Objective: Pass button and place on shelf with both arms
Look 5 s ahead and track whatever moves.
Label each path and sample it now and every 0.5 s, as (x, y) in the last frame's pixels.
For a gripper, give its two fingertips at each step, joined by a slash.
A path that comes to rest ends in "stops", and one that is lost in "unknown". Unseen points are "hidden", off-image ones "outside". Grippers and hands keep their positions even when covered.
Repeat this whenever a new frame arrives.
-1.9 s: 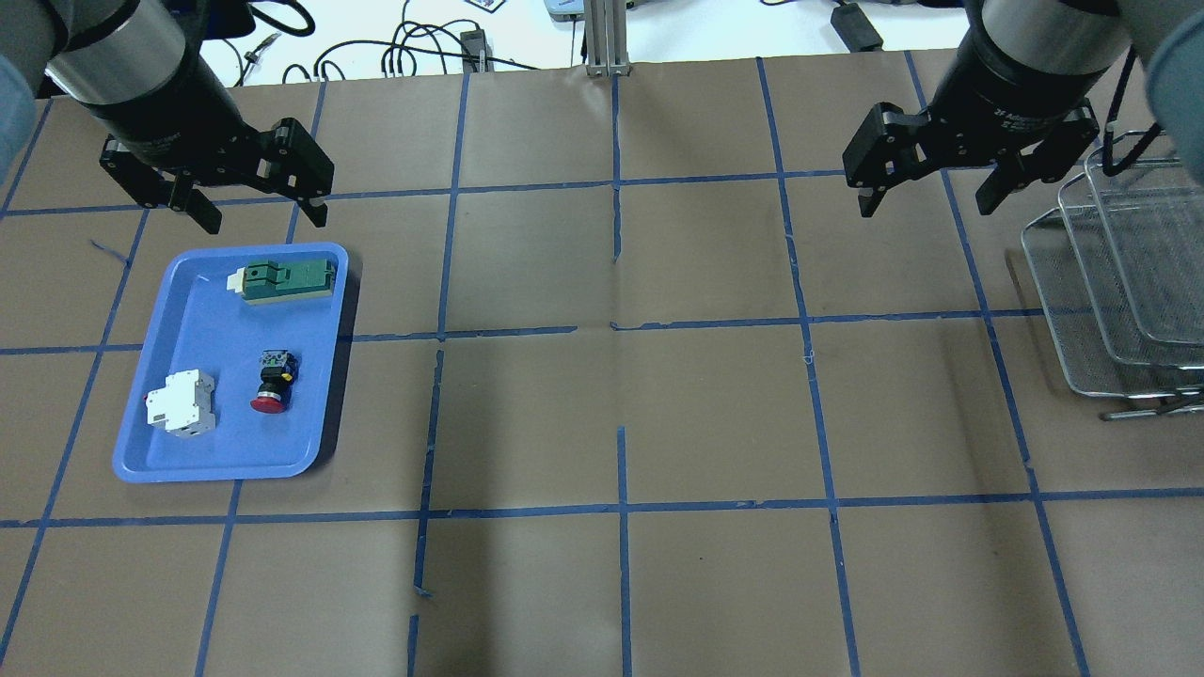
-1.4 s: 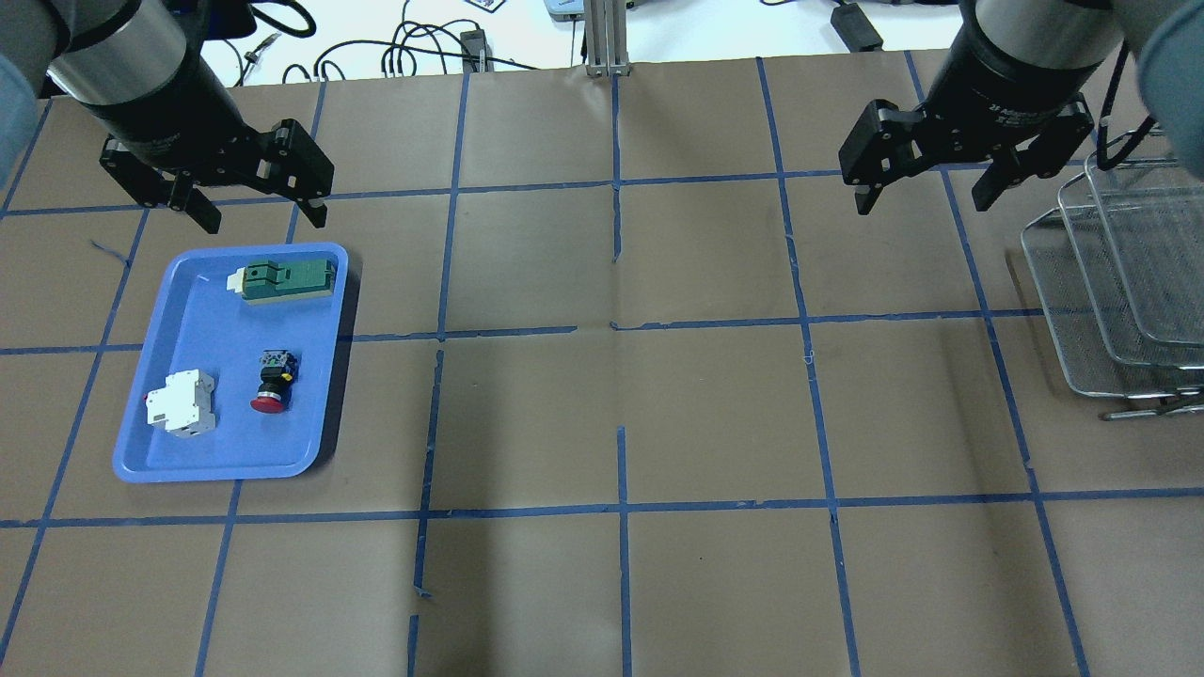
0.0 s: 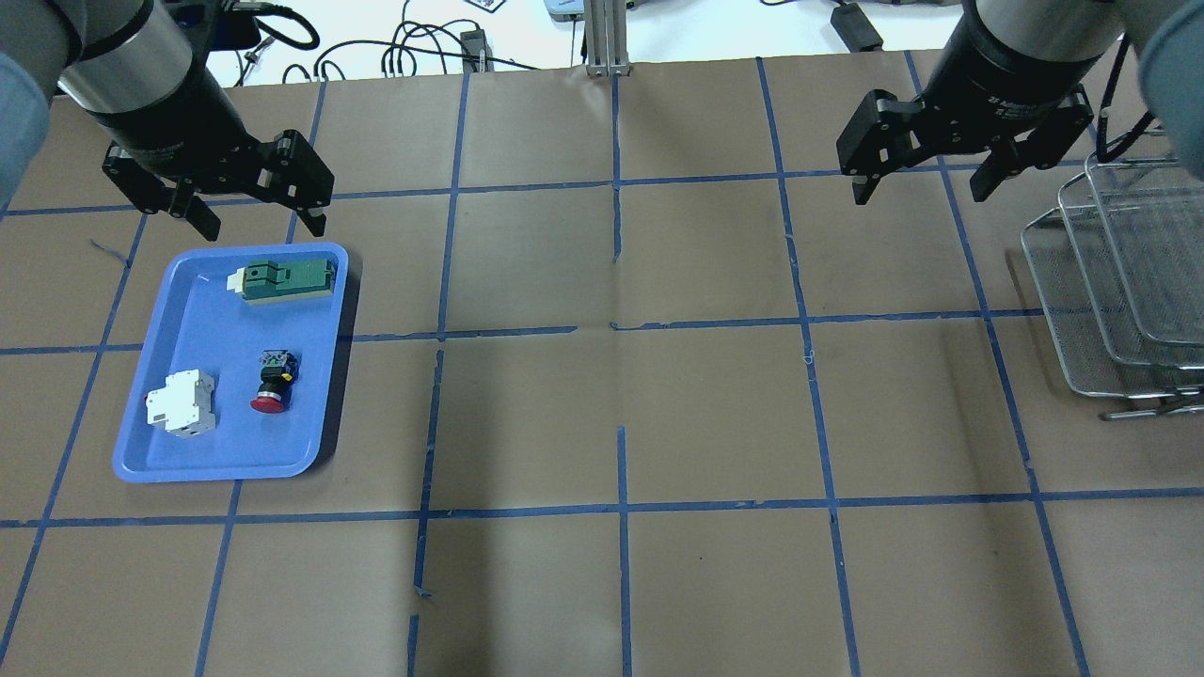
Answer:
red push button: (275, 380) (275, 380) (275, 380) (275, 380) (275, 380) (275, 380) (272, 380) (267, 379) (275, 362) (377, 290) (530, 223)
robot's left gripper: (222, 233)/(319, 229) (224, 238)/(316, 237) (173, 303)/(249, 305) (208, 343)/(271, 346) (238, 374)/(298, 375) (246, 392)/(305, 393) (234, 399)/(291, 398) (257, 400)/(279, 400) (266, 384)/(287, 382) (367, 314)/(383, 303) (544, 245)/(552, 222)

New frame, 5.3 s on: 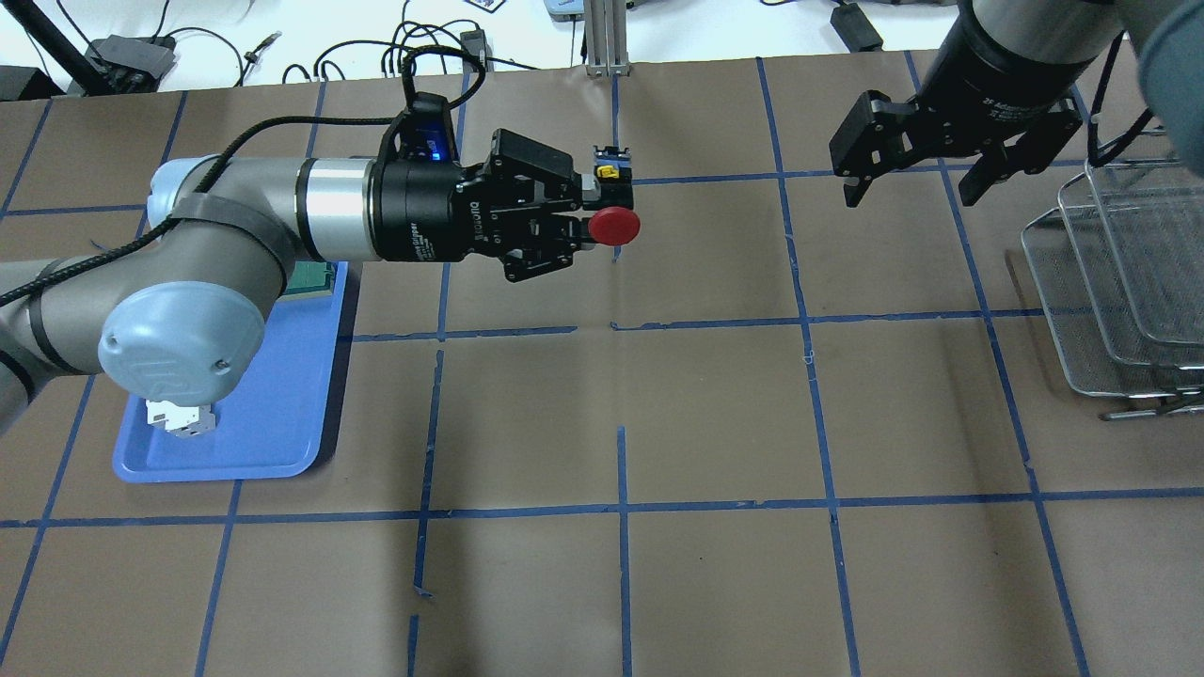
red push button: (613, 197) (649, 190) (619, 188) (614, 185) (609, 182) (602, 178) (598, 175) (594, 175) (575, 221) (559, 252) (549, 249)
robot's left gripper: (627, 230)/(631, 202) (677, 229)/(676, 200) (644, 219)/(641, 191) (639, 216)/(635, 187) (637, 213)/(633, 185) (629, 207)/(625, 179) (626, 205)/(621, 176) (621, 202)/(618, 177) (584, 259)/(597, 250) (567, 289)/(590, 294) (548, 270)/(570, 287)
robot's right gripper: (856, 197)/(964, 196) (857, 197)/(965, 196) (861, 196)/(969, 196) (861, 196)/(969, 195) (861, 196)/(969, 196) (867, 192)/(976, 192) (881, 162)/(991, 168) (889, 115)/(971, 161) (860, 66)/(905, 145) (778, 64)/(826, 142) (759, 26)/(801, 112)

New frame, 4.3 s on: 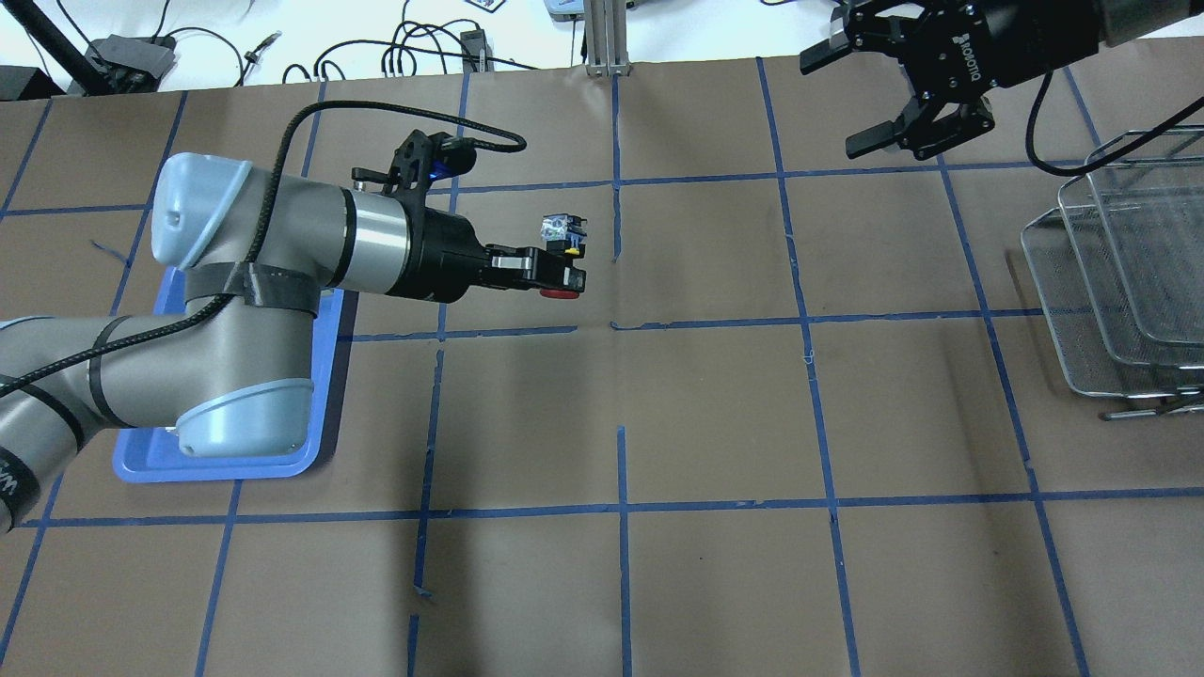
red push button: (563, 254) (553, 250) (544, 247) (528, 264) (540, 302) (548, 301) (553, 293) (561, 284) stops
robot's left gripper: (564, 281)/(583, 280) (562, 281)/(585, 294) (533, 259)/(553, 281) (499, 272)/(518, 295) (511, 312)/(525, 340) (516, 307)/(529, 337) (520, 301)/(533, 332) (529, 289)/(542, 320) stops
robot's right gripper: (806, 67)/(852, 145) (762, 33)/(805, 119) (763, 51)/(808, 120) (771, 125)/(818, 158) (765, 135)/(814, 175) (749, 192)/(795, 243) (714, 208)/(752, 274) (636, 240)/(682, 305) (594, 218)/(640, 279) (571, 220)/(618, 278) (562, 228)/(607, 281)

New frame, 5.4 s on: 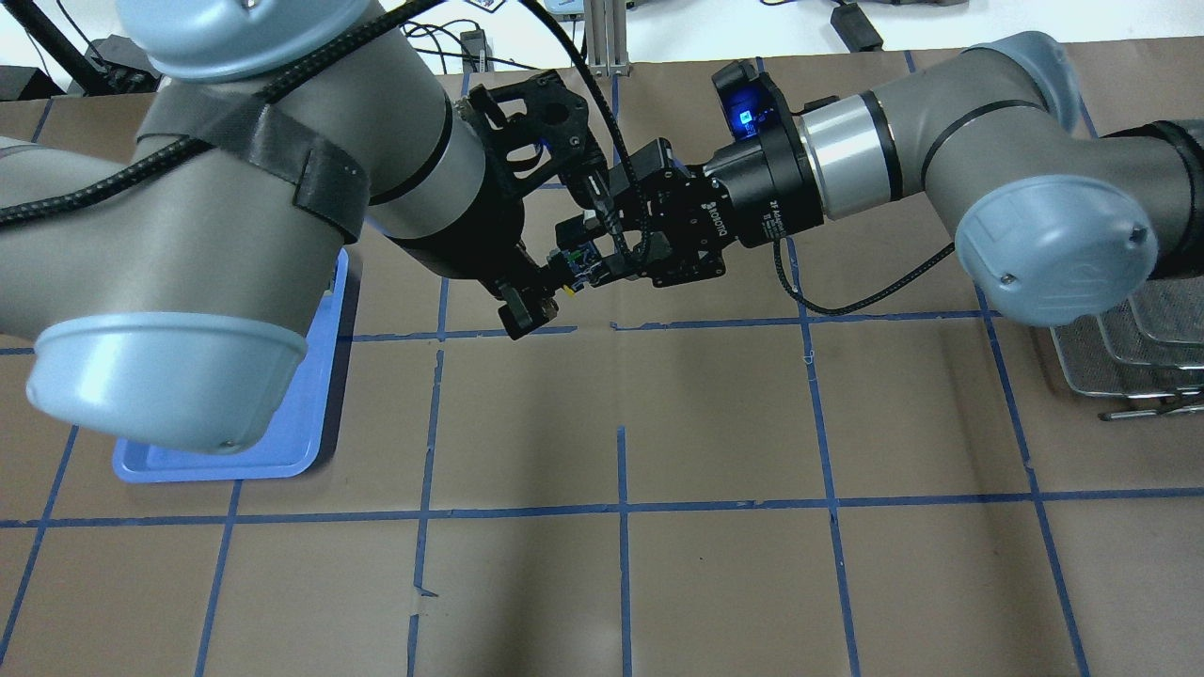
red push button: (564, 275) (564, 275) (564, 274) (563, 273) (573, 269) (644, 266) (867, 234) (1091, 239) hidden hidden (1200, 293)
robot's left gripper: (531, 282)/(546, 312) (532, 278)/(547, 308) (533, 276)/(548, 307) (524, 255)/(556, 318) (508, 234)/(554, 320) (385, 170)/(443, 245) (248, 167)/(321, 206) (249, 202)/(336, 210) (253, 224)/(346, 234) (261, 254)/(353, 264) (257, 250)/(350, 259)
robot's right gripper: (560, 239)/(591, 273) (561, 243)/(588, 273) (563, 248)/(586, 272) (565, 251)/(583, 271) (570, 245)/(589, 265) (651, 247)/(674, 259) (843, 208)/(873, 211) (1137, 210)/(1179, 208) outside outside outside

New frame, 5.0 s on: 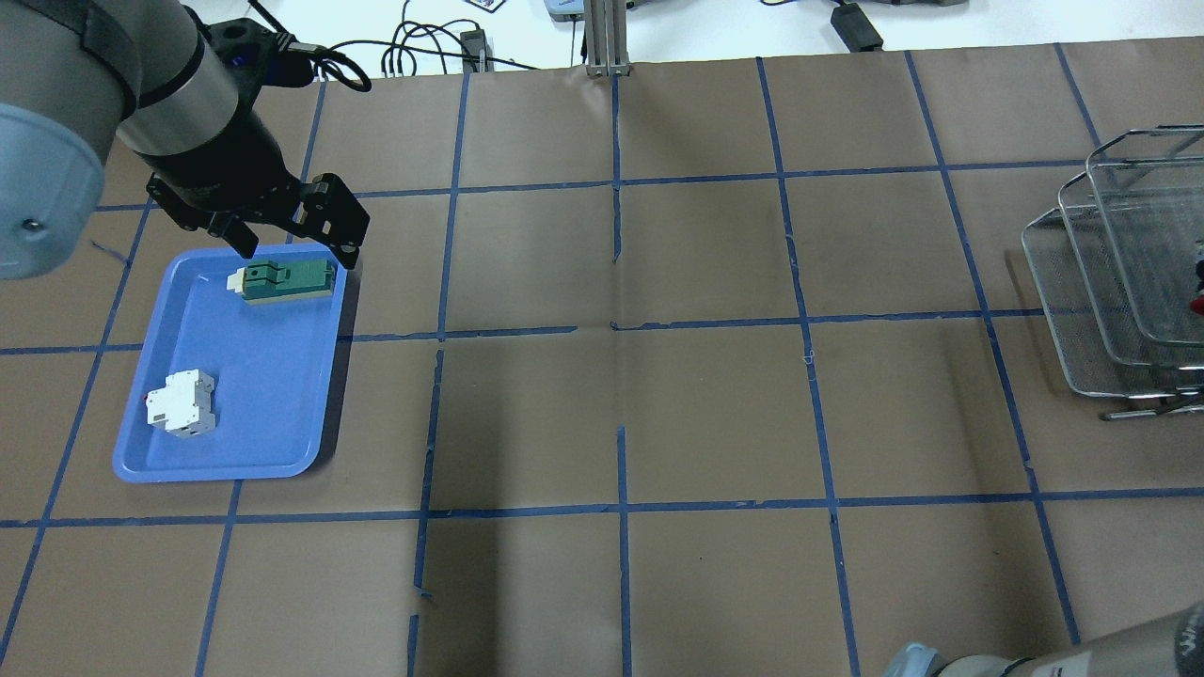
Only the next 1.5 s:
robot's right gripper: outside outside (1066, 168)/(1178, 166) (861, 173)/(967, 175)

